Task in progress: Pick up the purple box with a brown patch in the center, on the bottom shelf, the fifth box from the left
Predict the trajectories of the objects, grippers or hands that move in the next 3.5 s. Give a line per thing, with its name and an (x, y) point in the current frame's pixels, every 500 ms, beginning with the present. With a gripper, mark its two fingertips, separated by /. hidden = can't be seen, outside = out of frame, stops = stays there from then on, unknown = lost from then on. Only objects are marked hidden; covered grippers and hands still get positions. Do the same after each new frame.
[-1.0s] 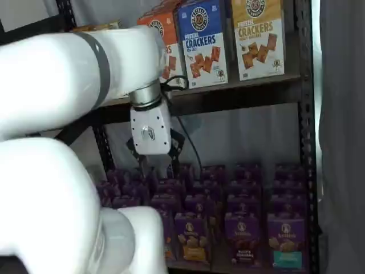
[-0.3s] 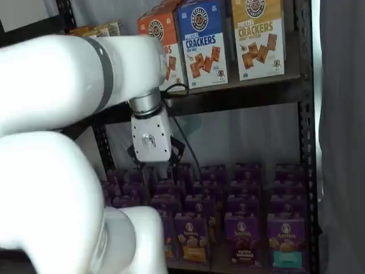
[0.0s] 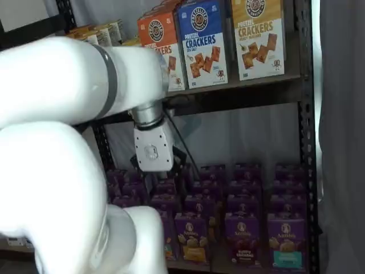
gripper: (150, 188)/(178, 188) (156, 201)/(182, 200) (162, 214)/(187, 212) (171, 222)/(195, 222) (181, 223)/(205, 222) (190, 223)/(213, 222) (199, 221)/(221, 220) (206, 216)/(227, 214)

